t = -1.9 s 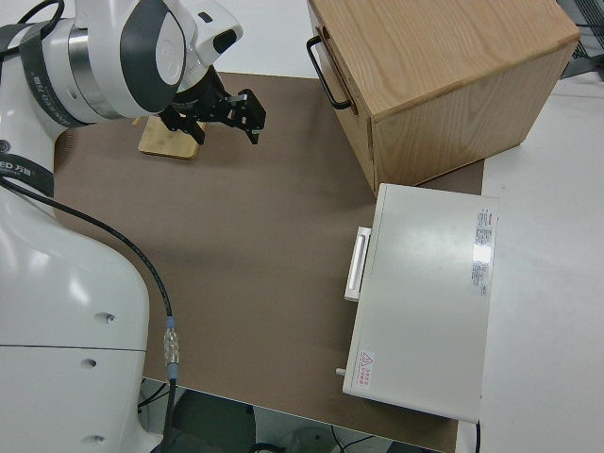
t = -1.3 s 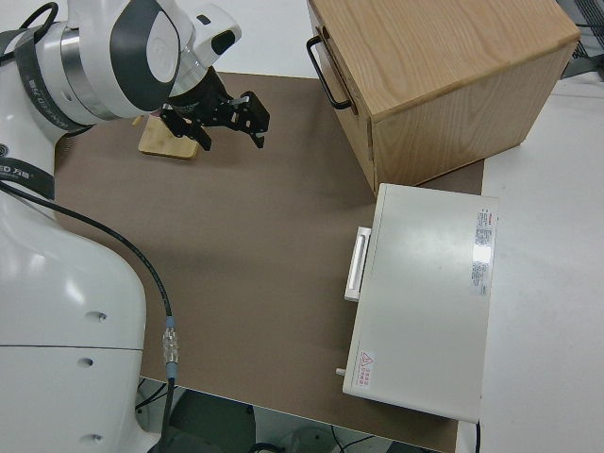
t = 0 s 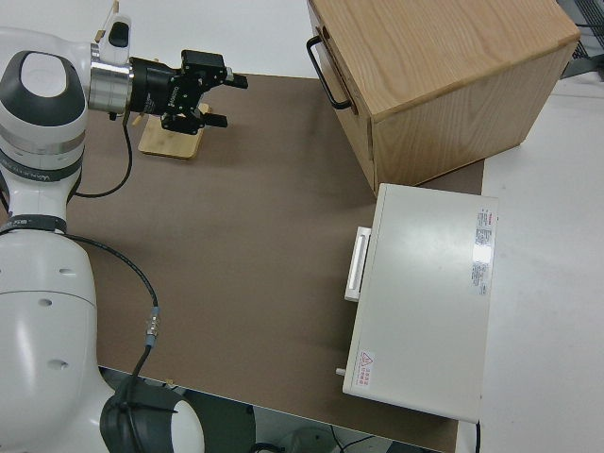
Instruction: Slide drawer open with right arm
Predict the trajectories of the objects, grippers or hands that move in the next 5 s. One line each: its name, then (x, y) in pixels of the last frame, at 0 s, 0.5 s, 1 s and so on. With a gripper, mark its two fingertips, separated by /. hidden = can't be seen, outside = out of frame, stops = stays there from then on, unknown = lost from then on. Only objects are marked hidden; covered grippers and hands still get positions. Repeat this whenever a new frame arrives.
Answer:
wooden drawer with black handle: (400, 64) (400, 64) (400, 64) (400, 64) (400, 64) (399, 64) (396, 66) (392, 67) (352, 82) (309, 99) (290, 107)
small green box: hidden hidden hidden hidden hidden hidden hidden hidden hidden (276, 124) (256, 132)
black two-finger gripper: (246, 83)/(226, 122) (252, 62)/(247, 104) (267, 50)/(271, 92) (296, 53)/(300, 88) (308, 51)/(313, 84) (318, 50)/(323, 80) (318, 57)/(322, 76) (318, 63)/(321, 72) (276, 81)/(279, 88) (229, 100)/(232, 107) (209, 110)/(211, 117)

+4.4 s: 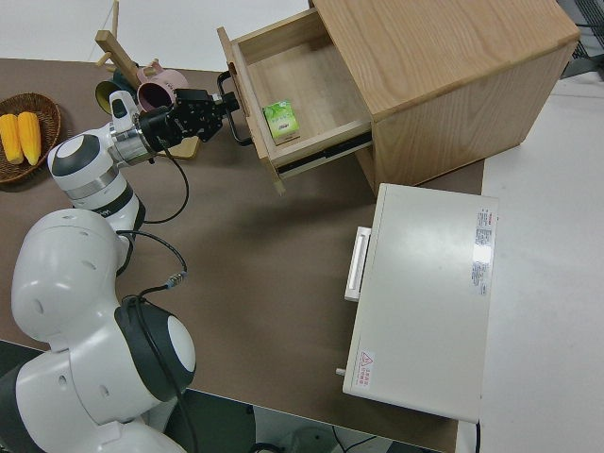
wooden drawer with black handle: (313, 97) (291, 106) (288, 108) stops
small green box: (281, 122) (257, 131) (255, 134) stops
black two-finger gripper: (234, 97)/(237, 105) (211, 109)/(214, 116) (203, 110)/(206, 119) (196, 111)/(199, 122) (183, 114)/(188, 132) (168, 118)/(176, 143) (156, 122)/(163, 152) (158, 122)/(148, 148) (177, 124)/(148, 139) (208, 126)/(161, 126) (236, 128)/(186, 126)

